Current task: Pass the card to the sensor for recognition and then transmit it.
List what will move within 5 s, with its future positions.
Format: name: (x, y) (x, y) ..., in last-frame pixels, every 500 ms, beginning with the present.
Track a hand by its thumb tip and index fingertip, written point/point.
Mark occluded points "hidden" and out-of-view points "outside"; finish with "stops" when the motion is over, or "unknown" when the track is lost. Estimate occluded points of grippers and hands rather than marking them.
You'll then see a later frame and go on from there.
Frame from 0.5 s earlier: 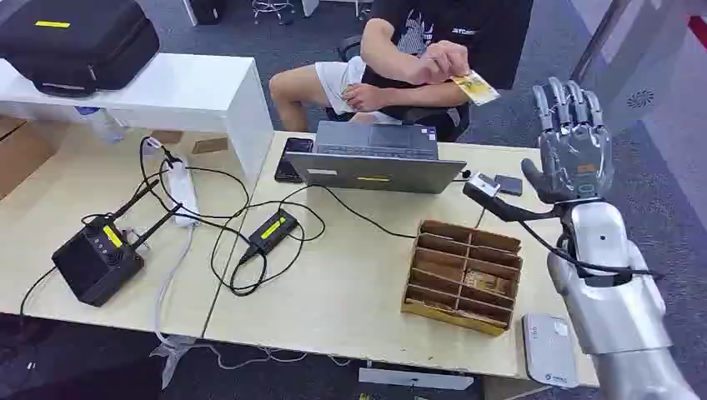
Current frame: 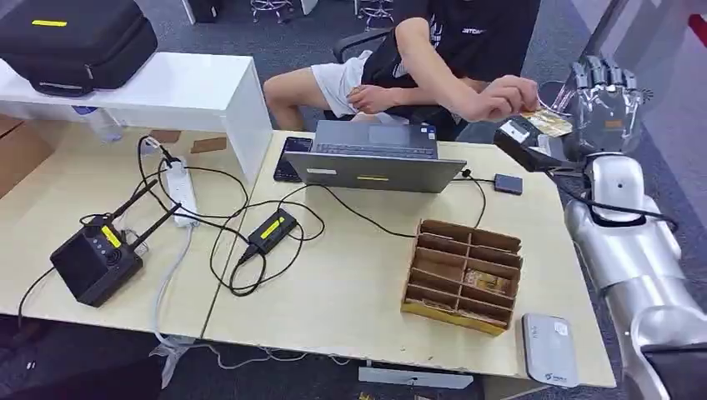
yellow card in clear sleeve: (547, 122) hidden hidden (524, 345) (573, 380) (588, 355) (569, 334) (538, 278) (506, 221) (511, 129) (526, 99)
five-fingered robot hand: (556, 119)/(576, 66) (530, 152)/(542, 119) (504, 186)/(508, 171) (521, 347)/(526, 335) (566, 389)/(577, 372) (583, 360)/(591, 348) (563, 341)/(571, 326) (533, 284)/(539, 265) (503, 226)/(507, 204) (508, 137)/(514, 116) (524, 107)/(532, 87)
human hand on the left: (519, 112)/(536, 107) (444, 94)/(460, 92) (369, 76)/(383, 77) (345, 53)/(334, 45) (337, 63)/(323, 63) (350, 73)/(335, 76) (357, 85)/(342, 92) (370, 96)/(359, 104) (383, 107)/(376, 117) (386, 110)/(383, 121) (431, 106)/(431, 133)
human hand on the right: (355, 90)/(348, 98) (356, 92)/(350, 101) (358, 94)/(351, 104) (363, 110)/(358, 119) (397, 109)/(392, 122) (443, 95)/(447, 109) (446, 99)/(450, 113) (442, 109)/(444, 122) (437, 120)/(439, 131) (423, 120)/(422, 129) (434, 105)/(436, 117)

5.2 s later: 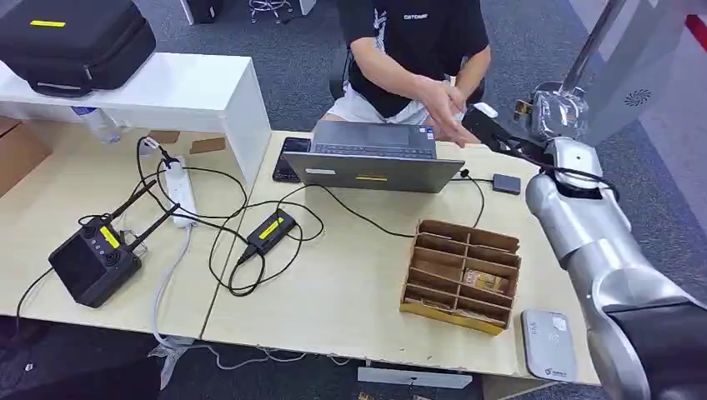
yellow card in clear sleeve: (529, 109) (478, 100) (431, 104) (406, 117) (407, 114) (407, 115) (406, 115) (405, 114) (403, 112) (407, 113) (415, 117)
yellow card in clear sleeve: (483, 319) (483, 319) (483, 319) hidden (483, 319) (483, 319) (483, 319) (484, 316) (490, 294) (483, 237) (452, 162)
five-fingered robot hand: (527, 116)/(536, 96) (472, 112)/(483, 94) (424, 160)/(456, 117) (427, 277)/(492, 211) (466, 339)/(527, 296) (468, 341)/(504, 289) (470, 341)/(485, 286) (475, 331)/(483, 300) (490, 307)/(495, 292) (493, 251)/(496, 237) (456, 170)/(459, 153)
human hand on the left: (462, 104)/(464, 141) (448, 96)/(447, 116) (422, 100)/(419, 109) (395, 115)/(391, 123) (395, 115)/(390, 123) (395, 115)/(391, 123) (396, 115)/(391, 123) (396, 114)/(393, 122) (396, 109)/(392, 120) (406, 105)/(396, 132) (427, 108)/(414, 138)
human hand on the right: (447, 97)/(452, 112) (449, 101)/(448, 112) (434, 108)/(430, 117) (408, 113)/(403, 121) (405, 110)/(399, 119) (405, 110)/(399, 119) (405, 110)/(399, 119) (404, 109)/(399, 119) (405, 107)/(400, 117) (412, 107)/(406, 117) (427, 104)/(422, 116)

